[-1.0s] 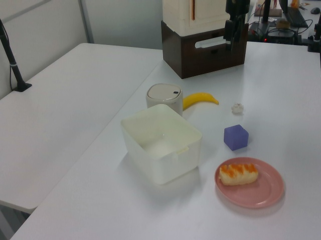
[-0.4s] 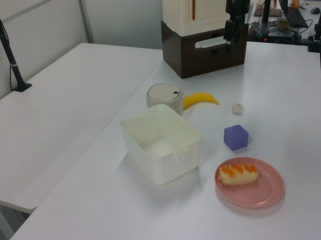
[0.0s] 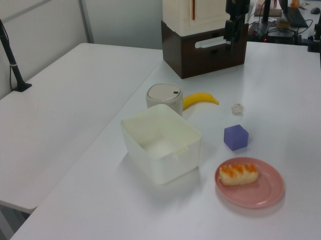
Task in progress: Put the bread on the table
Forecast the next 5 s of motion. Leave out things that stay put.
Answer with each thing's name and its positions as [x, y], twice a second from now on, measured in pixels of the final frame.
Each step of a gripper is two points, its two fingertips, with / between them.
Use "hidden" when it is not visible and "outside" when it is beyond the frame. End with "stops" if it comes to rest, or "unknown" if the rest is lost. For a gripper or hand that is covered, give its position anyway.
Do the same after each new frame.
bread roll with orange topping: [239, 175] [239, 175] [239, 175] [239, 175] [239, 175] [239, 175] [239, 175] [239, 174] [238, 174] [232, 136] [228, 105]
gripper: [236, 42]/[228, 50] [236, 42]/[228, 50] [235, 44]/[228, 52] [230, 60]/[226, 70] [231, 107]/[234, 122] [230, 146]/[237, 164] [233, 151]/[241, 170] [238, 162]/[246, 180] [239, 166]/[244, 177] [233, 129]/[236, 139] [229, 95]/[231, 103]

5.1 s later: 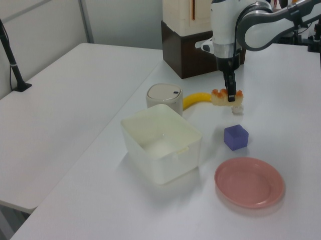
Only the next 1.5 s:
bread roll with orange topping: [227, 97] [244, 119] stops
gripper: [230, 92]/[232, 100] [230, 92]/[232, 105] [231, 69]/[230, 82] [235, 42]/[228, 52]

